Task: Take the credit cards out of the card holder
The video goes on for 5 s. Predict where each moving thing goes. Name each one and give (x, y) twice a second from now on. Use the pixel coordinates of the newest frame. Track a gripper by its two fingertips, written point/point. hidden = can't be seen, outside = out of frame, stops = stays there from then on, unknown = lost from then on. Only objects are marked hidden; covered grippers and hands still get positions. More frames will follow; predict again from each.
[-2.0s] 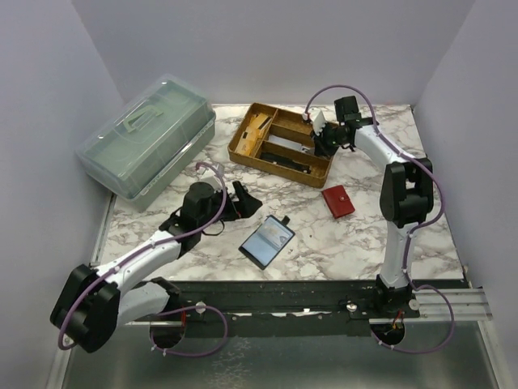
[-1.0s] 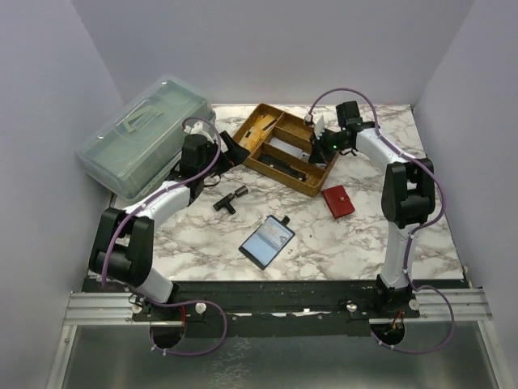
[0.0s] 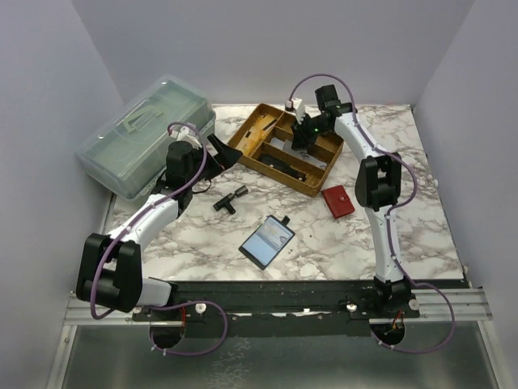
left gripper: (242, 153)/(213, 135) (244, 170)/(211, 151) (274, 215)/(249, 189) (269, 231)/(244, 207) (266, 227)/(238, 208) (268, 230)/(245, 215) (268, 232)/(252, 222) (268, 233)/(256, 225) stops
right gripper: (293, 148)/(297, 149) (296, 144)/(304, 148) (295, 198)/(297, 210) (289, 227)/(292, 230) (282, 229)/(286, 233) (281, 228)/(284, 231) (280, 230)/(283, 232) (278, 230)/(281, 233) (279, 227)/(282, 230) (279, 230)/(282, 232) (277, 232)/(280, 234)

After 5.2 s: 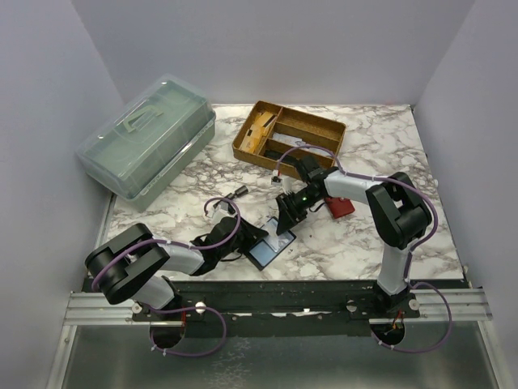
left gripper: (268, 233)/(259, 228) (267, 235)/(259, 230) (268, 233)/(261, 229) (269, 231)/(263, 227) (270, 229)/(265, 226) (270, 229)/(266, 226) (269, 232)/(265, 229) (269, 233)/(265, 230) (273, 231)/(269, 228) stops

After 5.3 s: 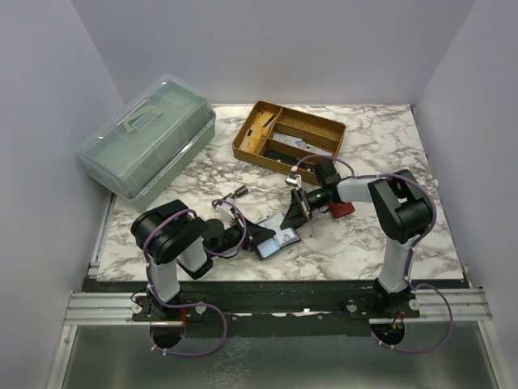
black card holder with blue sleeves: (274, 237) (271, 240) (268, 239) (264, 233) (266, 233) (267, 234) stops
silver credit card with stripe: (282, 230) (280, 234) (277, 235) (274, 231) (275, 232) (275, 233) (276, 234) (273, 236) stops
left gripper: (276, 233)/(272, 230) (272, 237)/(268, 235) (270, 239)/(266, 237) (267, 236)/(264, 234) (268, 237)/(266, 234) (269, 238)/(266, 235) (270, 238)/(268, 235) (267, 240)/(265, 237) stops
right gripper: (280, 228)/(284, 229) (280, 229)/(283, 231) (289, 215)/(292, 219) (293, 193)/(297, 205) (283, 207)/(290, 219) (284, 216)/(288, 227) (286, 225)/(288, 229) (285, 229)/(287, 232) stops

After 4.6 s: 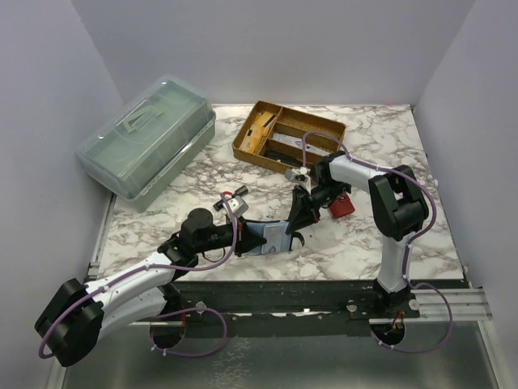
black card holder with blue sleeves: (268, 237) (268, 237) (268, 238) (268, 238) (268, 238) (273, 240) (277, 242) (280, 239) stops
silver credit card with stripe: (274, 238) (274, 238) (274, 239) (274, 240) (274, 241) (273, 242) (271, 247) (270, 268) (270, 278) stops
left gripper: (267, 241)/(265, 239) (267, 241)/(265, 239) (267, 242)/(265, 240) (267, 243)/(265, 240) (267, 243)/(265, 240) (266, 244)/(264, 241) (264, 242)/(262, 239) (261, 236)/(258, 232) (260, 233)/(256, 229) (259, 240)/(255, 235) (259, 252)/(255, 247)
right gripper: (286, 231)/(288, 233) (286, 232)/(288, 234) (287, 233)/(289, 235) (287, 233)/(289, 235) (288, 233)/(290, 236) (293, 234)/(295, 237) (297, 236)/(299, 238) (297, 233)/(300, 235) (297, 219)/(305, 217) (288, 235)/(300, 232) (275, 271)/(289, 268)

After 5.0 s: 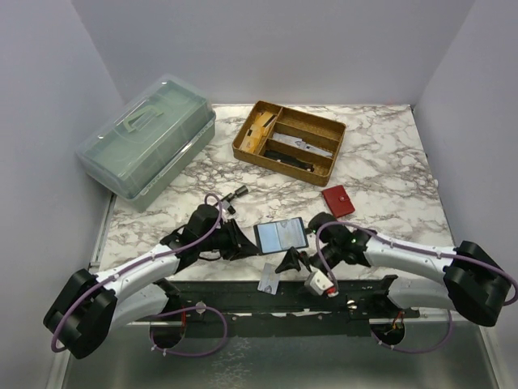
silver credit card with stripe: (270, 278) (270, 278) (270, 278) (269, 278) (268, 277) (266, 275) (264, 277) (265, 274) (264, 274) (264, 272) (262, 268)
right gripper: (275, 271)/(289, 268) (273, 276)/(283, 276) (272, 280)/(277, 283) (270, 280)/(275, 284) (269, 280)/(273, 284) (266, 278)/(271, 283) (260, 270)/(267, 284) (264, 274)/(268, 287) (263, 277)/(267, 286) (261, 278)/(264, 282) (259, 272)/(262, 276)

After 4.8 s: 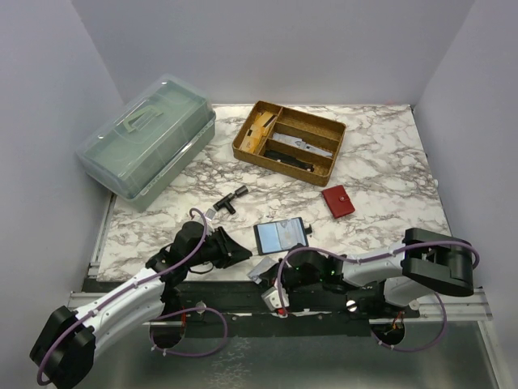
silver credit card with stripe: (262, 270) (262, 265) (270, 255) (310, 180) (322, 140) (309, 140) (296, 141) (291, 139) hidden (291, 141) (291, 141)
left gripper: (252, 255)/(249, 252) (252, 252)/(249, 249) (252, 237)/(246, 232) (252, 220)/(227, 203) (252, 212)/(219, 192) (252, 213)/(219, 193) (252, 213)/(219, 193) (250, 213)/(215, 194) (249, 216)/(213, 198) (253, 219)/(219, 198) (266, 220)/(237, 194)
right gripper: (259, 276)/(262, 279) (258, 267)/(261, 271) (270, 258)/(273, 261) (307, 177)/(310, 179) (317, 132)/(320, 134) (304, 133)/(307, 135) (291, 134)/(294, 136) (287, 134)/(291, 137) (282, 139)/(292, 145) (279, 124)/(291, 135) (294, 193)/(295, 204)

